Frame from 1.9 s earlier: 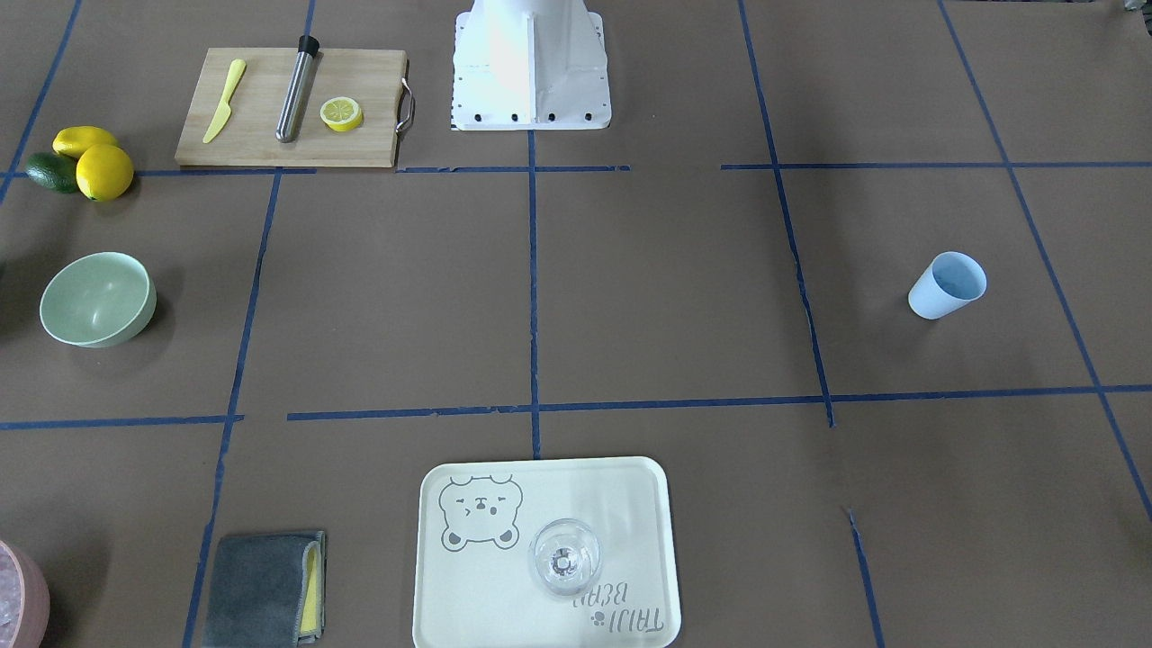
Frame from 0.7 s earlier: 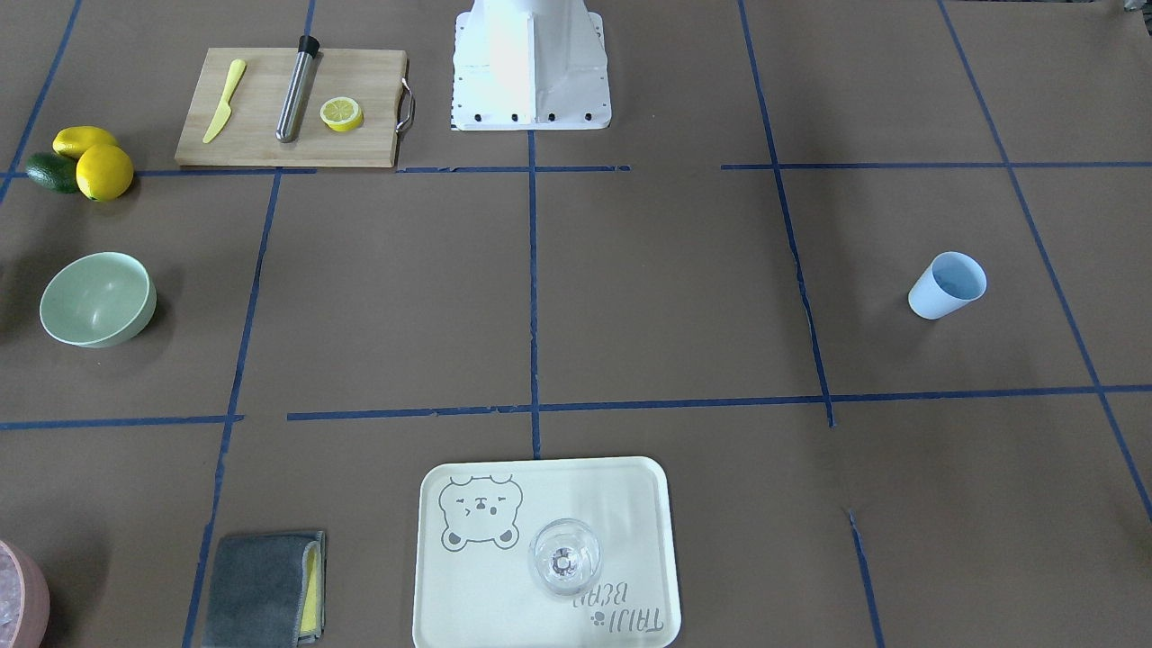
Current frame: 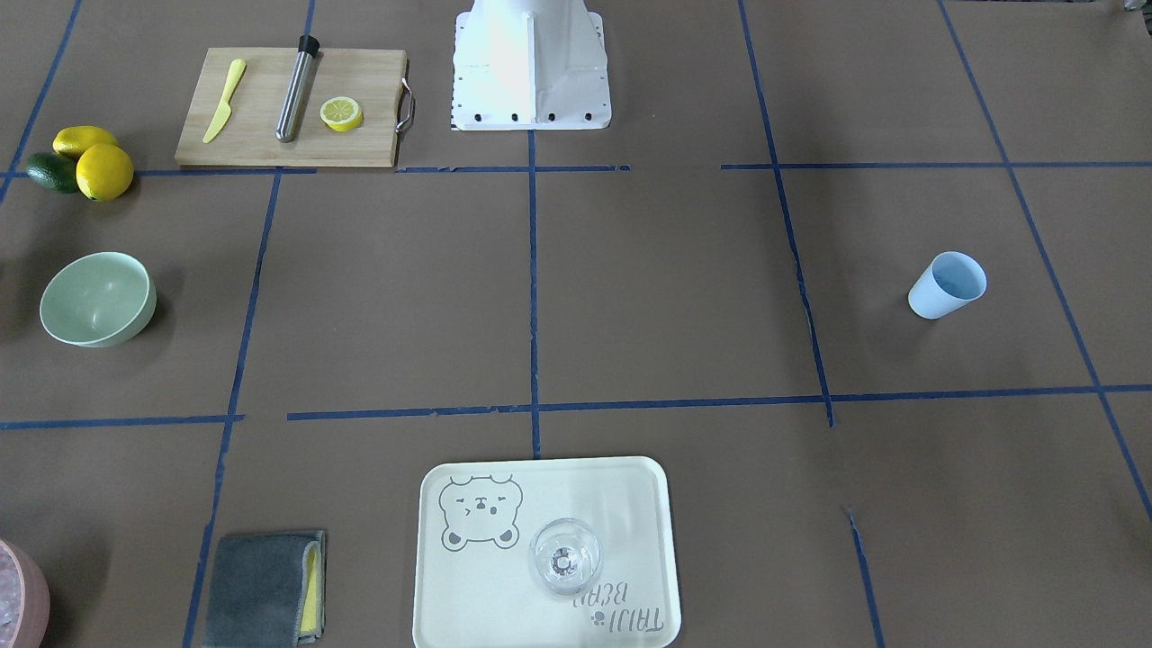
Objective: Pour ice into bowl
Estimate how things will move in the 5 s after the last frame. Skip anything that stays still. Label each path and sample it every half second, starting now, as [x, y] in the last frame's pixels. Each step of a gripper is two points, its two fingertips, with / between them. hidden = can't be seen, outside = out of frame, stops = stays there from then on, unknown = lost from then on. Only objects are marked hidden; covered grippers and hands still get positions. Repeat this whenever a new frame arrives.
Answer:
pale green bowl: [97, 299] [97, 299] [97, 299] [120, 295] [166, 287] [212, 279] [422, 265] [622, 253] [648, 266] [674, 279] [686, 284]
robot's right gripper: outside [28, 282]/outside [73, 302]/[8, 335] [88, 316]/[43, 341] [73, 334]/[68, 337] [169, 306]/[166, 308] [408, 267]/[404, 268] [572, 267]/[569, 267] [638, 289]/[635, 289] [651, 287]/[641, 287] [680, 286]/[619, 293]

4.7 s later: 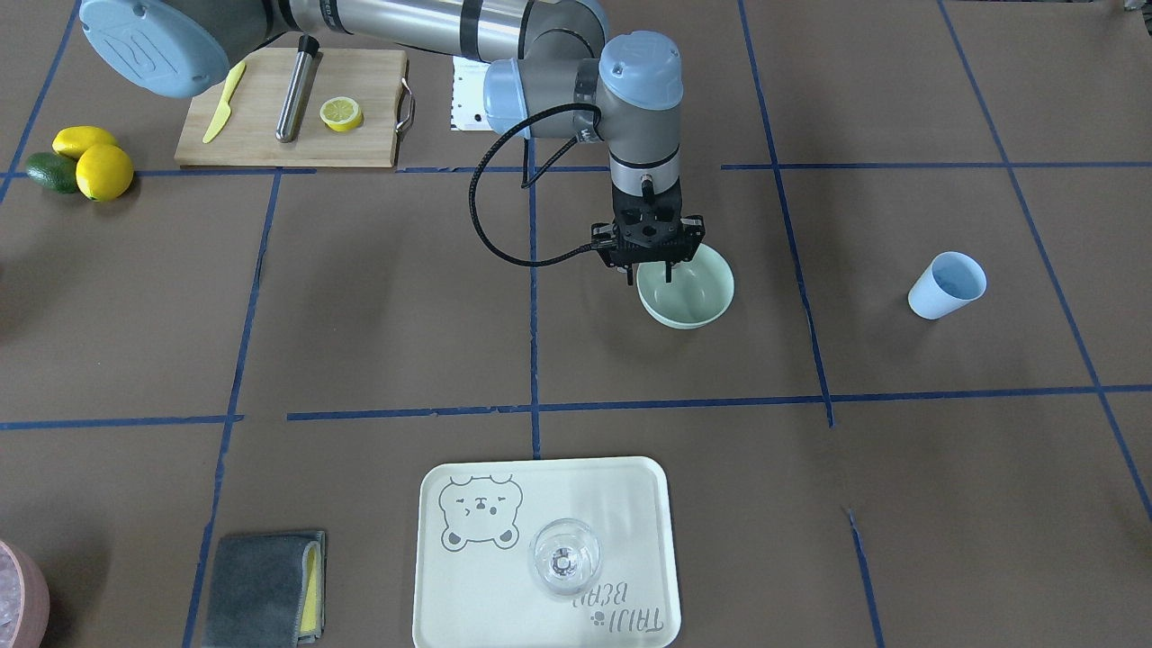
robot's left gripper: outside outside outside outside outside outside/[1139, 231] [1115, 265]/[1042, 249] [1015, 257]/[953, 249] [989, 249]/[929, 245] [988, 250]/[929, 248] [975, 263]/[917, 262]
robot's right gripper: [668, 283]/[635, 286] [646, 308]/[574, 320] [406, 377]/[325, 404] [51, 393]/outside outside outside outside stops

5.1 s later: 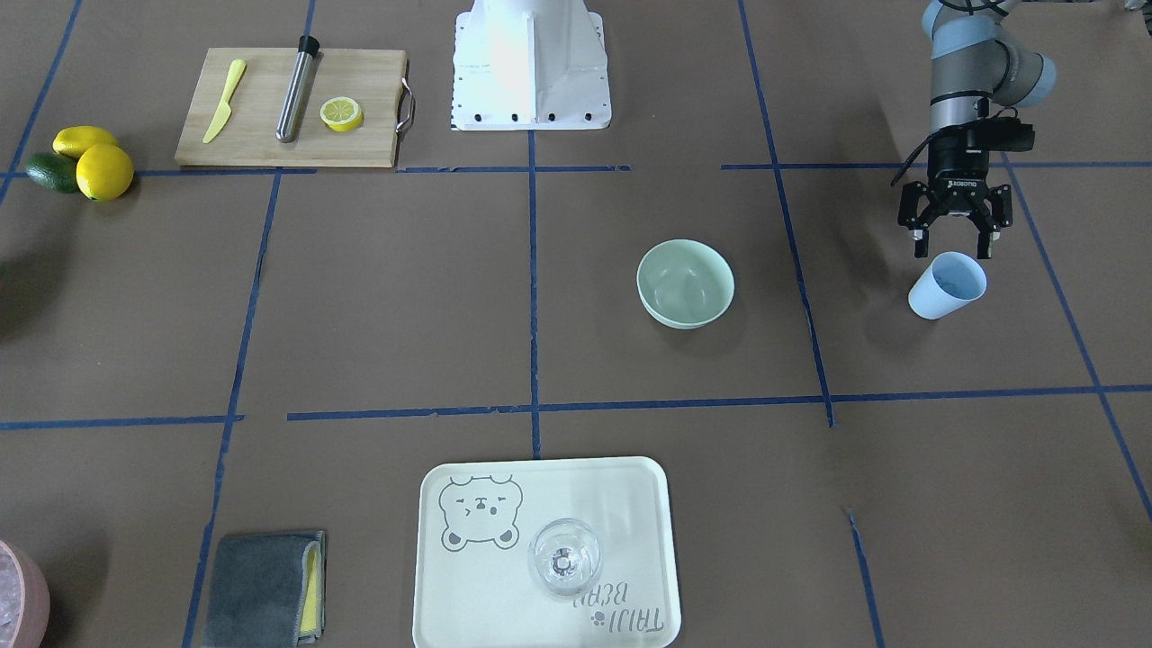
light blue cup: [947, 284] [948, 287] [948, 290] [949, 292] [949, 291] [935, 285] [915, 281] [866, 281] [817, 281] [797, 281] [779, 282]
robot's left gripper: [971, 267]/[913, 266] [978, 275]/[920, 275] [979, 295]/[922, 296] [977, 300]/[920, 302] [969, 309]/[914, 311] [959, 315]/[918, 316] [934, 303]/[886, 301] [891, 291]/[838, 287] [849, 307]/[800, 308] [835, 310]/[795, 313] [798, 306]/[769, 310]

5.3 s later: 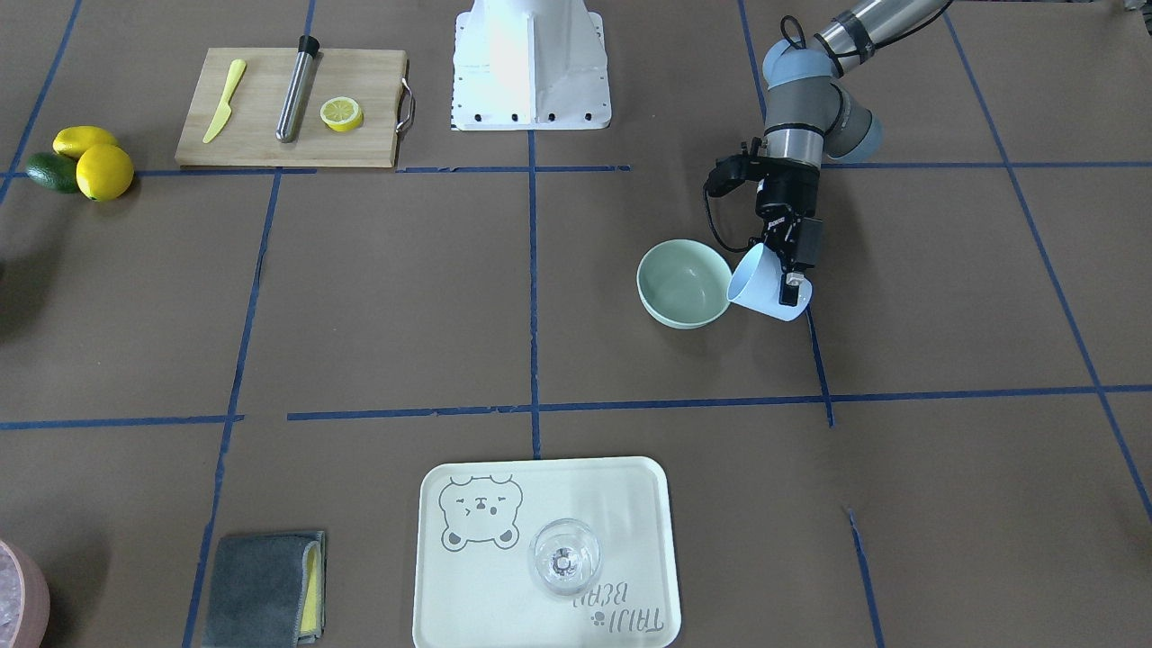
light blue cup: [769, 283] [763, 281] [758, 279] [757, 276] [755, 272] [747, 259] [739, 246] [758, 243] [793, 247] [830, 251] [882, 261]
robot's left gripper: [789, 306]/[765, 310] [777, 301]/[764, 310] [768, 297]/[765, 309] [763, 293]/[771, 305] [760, 290]/[772, 303] [759, 288]/[772, 302] [754, 260]/[747, 279] [760, 263]/[721, 270] [778, 274]/[726, 269] [849, 282]/[800, 275] [931, 284]/[889, 283]

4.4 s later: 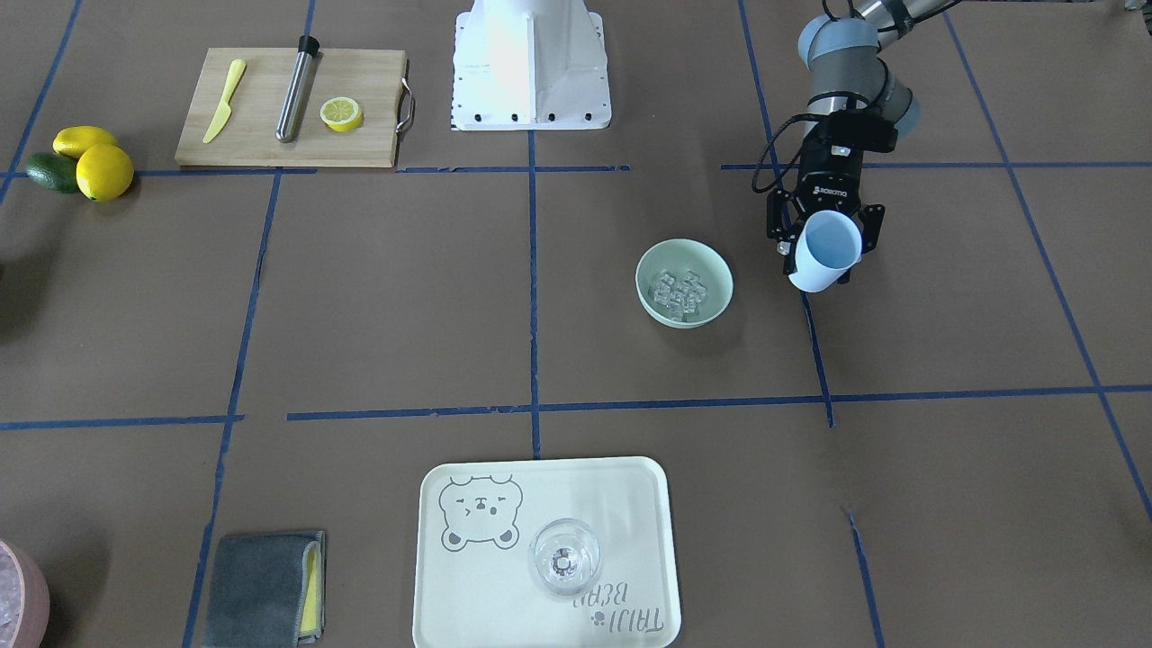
light blue cup: [824, 250] [876, 260] [928, 269] [953, 275] stops
robot's left gripper: [838, 282]/[789, 274] [925, 283]/[882, 280] [961, 295]/[920, 297] [968, 297]/[927, 301] [975, 290]/[919, 294] [994, 283]/[934, 283] [1071, 281]/[996, 277] outside/[1124, 268] outside outside outside
robot's right gripper: outside outside outside outside outside outside outside outside outside [24, 263]/outside [272, 264]/[201, 311]

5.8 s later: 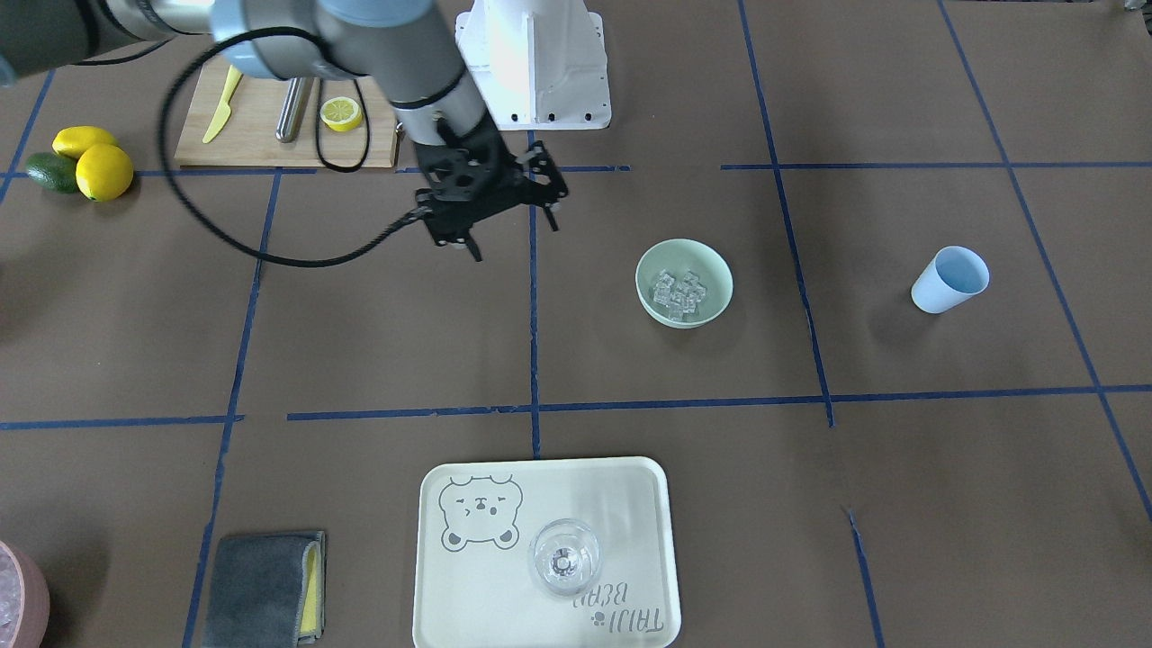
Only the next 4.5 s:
pale green bowl: [686, 284] [686, 284] [686, 284] [683, 281] [646, 282] [532, 294] [374, 292] [206, 285] [178, 290] [153, 295]
ice cubes: [679, 293] [679, 293] [679, 293] [676, 291] [639, 290] [535, 301] [386, 297] [225, 288] [197, 294] [171, 299]
robot's right gripper: [634, 251]/[565, 269] [671, 279]/[615, 287] [658, 288]/[615, 293] [641, 291]/[637, 292] [641, 292]/[637, 292] [524, 312]/[520, 313] [302, 326]/[299, 327] [163, 311]/[160, 312] [123, 319]/[120, 320] [107, 324]/[89, 333]

